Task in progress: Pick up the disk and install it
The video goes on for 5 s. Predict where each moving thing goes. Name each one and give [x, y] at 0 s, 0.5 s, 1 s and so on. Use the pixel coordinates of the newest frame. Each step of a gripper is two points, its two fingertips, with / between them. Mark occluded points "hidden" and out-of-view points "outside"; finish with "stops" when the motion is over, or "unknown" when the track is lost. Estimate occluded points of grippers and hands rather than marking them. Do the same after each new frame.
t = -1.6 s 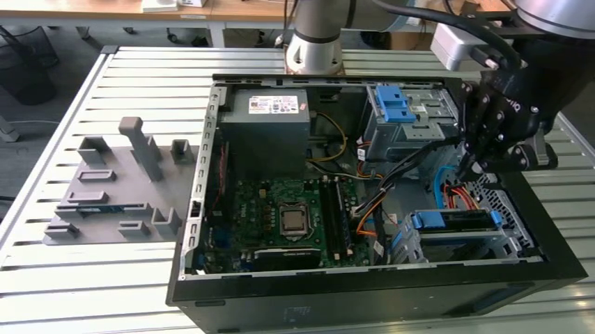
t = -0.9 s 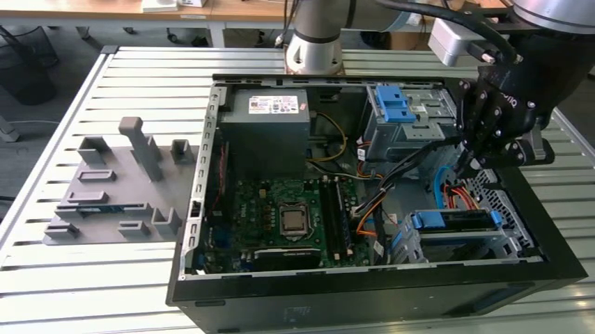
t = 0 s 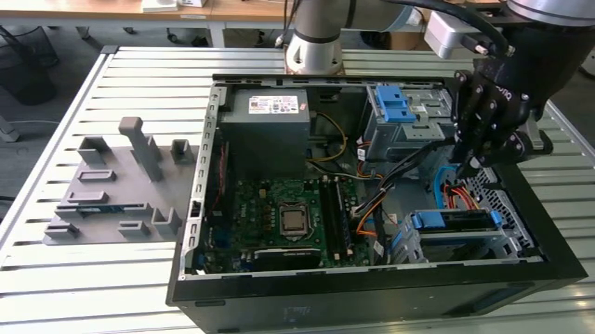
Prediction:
gripper: [459, 164]/[464, 173] [455, 161]/[463, 173] [455, 161]/[462, 173] [454, 161]/[462, 173] [453, 162]/[461, 174] [452, 164]/[459, 176] [451, 166]/[458, 177] [452, 170]/[456, 176] [452, 171]/[457, 178] [452, 170]/[458, 180] [454, 174]/[461, 185]

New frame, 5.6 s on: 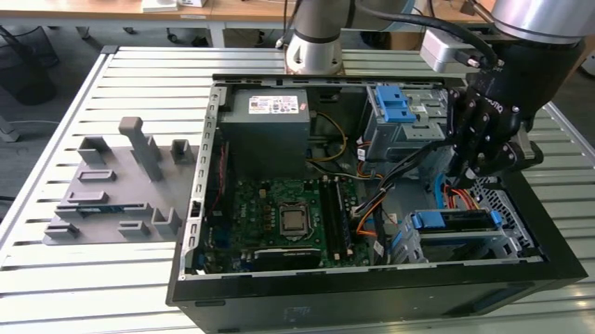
gripper: [455, 176]/[462, 186] [456, 178]/[460, 184] [454, 176]/[457, 182] [452, 175]/[456, 181] [453, 180]/[456, 186] [453, 182]/[456, 187] [449, 175]/[452, 181] [451, 183]/[455, 189] [452, 188]/[456, 194] stops

